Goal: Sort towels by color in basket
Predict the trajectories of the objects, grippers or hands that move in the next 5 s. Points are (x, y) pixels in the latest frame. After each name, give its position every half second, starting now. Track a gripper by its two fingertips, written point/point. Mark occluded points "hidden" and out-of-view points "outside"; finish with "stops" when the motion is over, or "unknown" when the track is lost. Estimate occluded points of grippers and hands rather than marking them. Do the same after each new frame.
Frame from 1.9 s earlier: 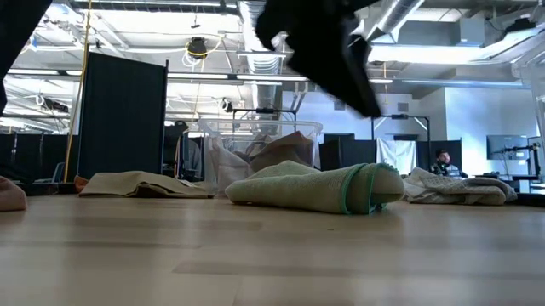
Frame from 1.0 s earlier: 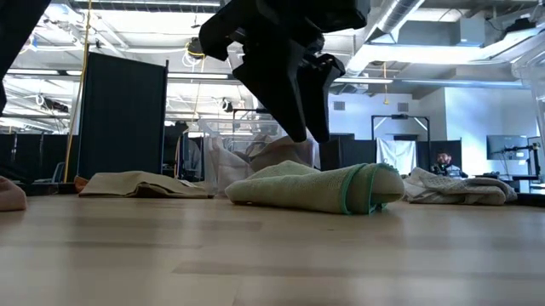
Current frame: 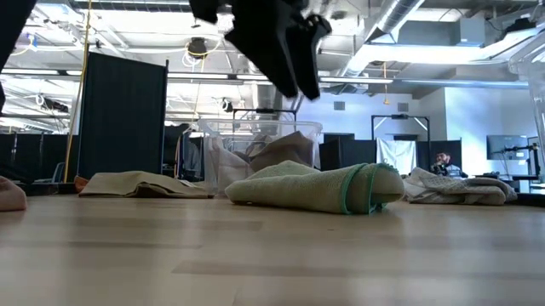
pink towel: (7, 195) (7, 195) (7, 195) (7, 195) (7, 195) (7, 195) (19, 195) (39, 195) (71, 189) (122, 172) (173, 155)
robot's left gripper: (310, 98)/(288, 97) (260, 33)/(237, 28) outside outside outside outside outside outside outside (70, 194)/(60, 198) (167, 144)/(162, 147)

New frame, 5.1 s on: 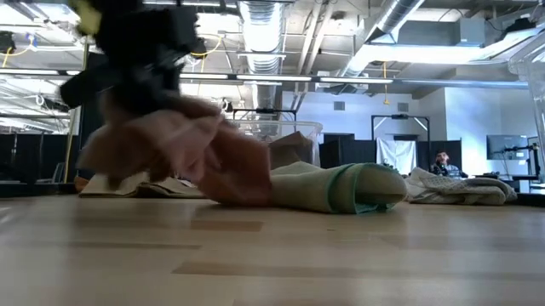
pink towel: (183, 151) (210, 123) (237, 94) (255, 100) (258, 131) (259, 137) stops
robot's left gripper: (185, 129)/(181, 132) (228, 50)/(227, 52) (243, 43)/(243, 45) (250, 83)/(250, 84) (257, 117)/(257, 118) (259, 130)/(259, 132) (257, 111)/(255, 114) (251, 78)/(249, 81) (224, 59)/(219, 54) (191, 95)/(183, 90) (177, 141)/(166, 137)
robot's right gripper: outside outside outside/(406, 20) outside/(385, 20) (378, 11)/(366, 32) (372, 1)/(360, 24) (371, 1)/(359, 23) (346, 20)/(343, 34) (286, 30)/(294, 34) (265, 33)/(273, 40) (246, 69)/(256, 76)

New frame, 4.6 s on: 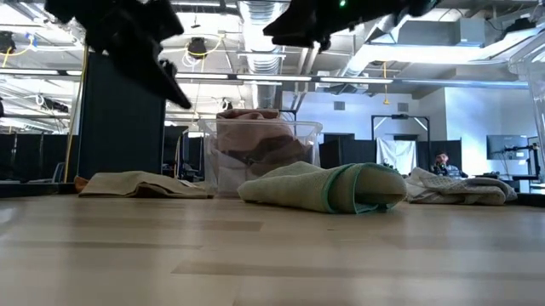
pink towel: (256, 135) (257, 138) (258, 141) (262, 150) stops
robot's left gripper: (189, 106)/(180, 101) (175, 142)/(164, 138) (170, 147)/(155, 144) (176, 140)/(162, 136) (174, 141)/(161, 136) (174, 141)/(161, 136) (177, 138)/(163, 133) (179, 146)/(165, 143) (180, 176)/(165, 176) (181, 172)/(165, 172) (181, 172)/(165, 171)
robot's right gripper: (263, 33)/(272, 41) (242, 74)/(252, 81) (236, 113)/(246, 121) (252, 154)/(264, 160) (248, 124)/(259, 133) (265, 52)/(272, 64) (294, 56)/(295, 70) (306, 178)/(313, 169) (302, 197)/(312, 186) (317, 213)/(327, 201) (321, 211)/(326, 204)

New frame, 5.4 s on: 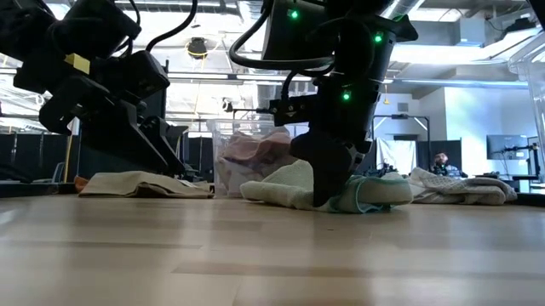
green towel with teal trim: (326, 190) (326, 190) (326, 190) (328, 188) (327, 167) (303, 103) (282, 61) (275, 99) (269, 128) (265, 124) (265, 123)
robot's left gripper: (181, 172)/(165, 171) (181, 172)/(165, 171) (181, 171)/(166, 170) (181, 171)/(166, 170) (182, 171)/(166, 171) (185, 167)/(169, 167) (184, 168)/(168, 168) (184, 169)/(169, 170) (179, 175)/(166, 174) (177, 161)/(165, 163) (160, 117)/(159, 124)
robot's right gripper: (321, 211)/(326, 204) (321, 211)/(326, 205) (322, 211)/(326, 205) (324, 208)/(325, 207) (318, 153)/(319, 152) (315, 41)/(316, 41) (301, 22)/(302, 22) (279, 79)/(280, 79) (274, 132)/(275, 133) (271, 106)/(276, 109) (281, 22)/(286, 36)

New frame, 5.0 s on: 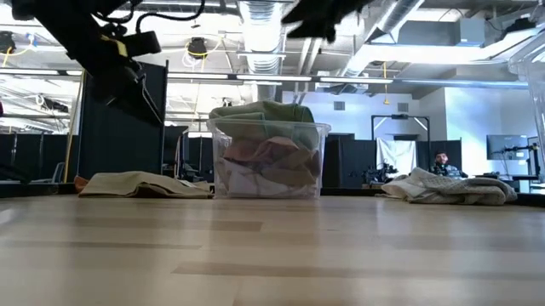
tan towel: (145, 185) (145, 185) (149, 186) (155, 182) (159, 148) (172, 89) (167, 117) (163, 135) (166, 136) stops
orange towel: (128, 186) (128, 186) (129, 186) (131, 185) (142, 170) (165, 140) (161, 159) (158, 173) stops
robot's left gripper: (160, 117)/(159, 124) (160, 154)/(161, 161) (160, 195)/(162, 201) (158, 212)/(158, 212) (178, 120)/(178, 120) (178, 75)/(177, 74) (186, 126)/(184, 124) (196, 124)/(192, 118) (212, 127)/(204, 123) (232, 119)/(225, 116) (226, 124)/(219, 120)
robot's right gripper: (281, 22)/(286, 36) outside outside outside outside outside outside outside outside outside outside

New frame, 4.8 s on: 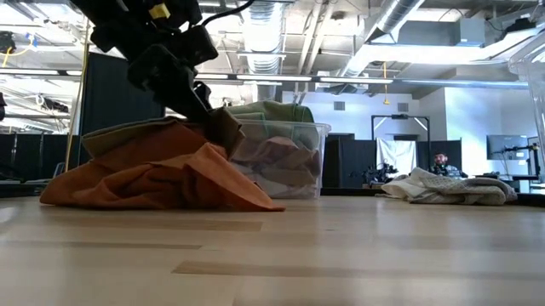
green towel with teal trim: (265, 123) (265, 123) (265, 123) (265, 123) (265, 123) (265, 123) (265, 125) (264, 128) (264, 130) (264, 139) (264, 143)
tan towel: (166, 137) (170, 142) (173, 141) (203, 122) (243, 73) (260, 48) (259, 63) (259, 85) (258, 108) (259, 127) (260, 134)
robot's left gripper: (220, 130)/(211, 127) (231, 146)/(223, 145) (240, 144)/(236, 143) (234, 125)/(234, 125) (276, 5)/(276, 5) outside (290, 16)/(290, 16) (291, 64)/(291, 64) (278, 105)/(278, 105) (276, 147)/(276, 147) (274, 172)/(274, 172)
robot's right gripper: outside outside outside outside outside outside/(397, 1) outside/(398, 9) stops

